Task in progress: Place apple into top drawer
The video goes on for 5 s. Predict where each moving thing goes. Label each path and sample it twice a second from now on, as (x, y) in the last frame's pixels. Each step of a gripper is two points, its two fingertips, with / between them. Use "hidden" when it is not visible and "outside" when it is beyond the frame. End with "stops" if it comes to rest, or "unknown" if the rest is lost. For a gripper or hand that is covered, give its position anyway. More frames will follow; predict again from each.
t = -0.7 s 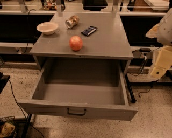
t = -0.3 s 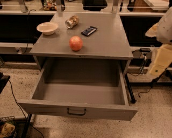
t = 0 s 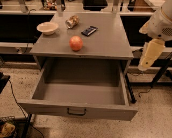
red apple: (76, 43) (76, 43) (76, 43) (76, 43) (76, 43) (76, 43) (76, 43) (77, 43) (80, 43) (84, 42) (92, 50)
robot gripper with yellow fingers: (141, 69)/(140, 31) (113, 55)/(114, 26) (97, 50)/(97, 25) (87, 50)/(86, 27) (82, 51)/(80, 29) (78, 52)/(77, 32) (75, 52)/(74, 34) (74, 51)/(74, 36) (77, 50)/(76, 36) (81, 50)/(80, 35) (88, 58)/(89, 43)

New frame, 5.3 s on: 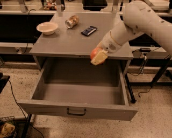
red apple: (98, 56) (101, 62) (101, 64) (96, 72) (93, 78) (93, 82) (94, 85) (99, 85) (112, 84) stops
robot gripper with yellow fingers: (93, 63)/(95, 49) (96, 70)/(99, 56) (95, 70)/(98, 57) (91, 79)/(94, 65) (89, 85)/(91, 71) (89, 89)/(91, 75) (89, 92)/(91, 78) (91, 93)/(93, 76) (94, 97)/(95, 71) (94, 98)/(95, 70) (97, 99)/(101, 69)

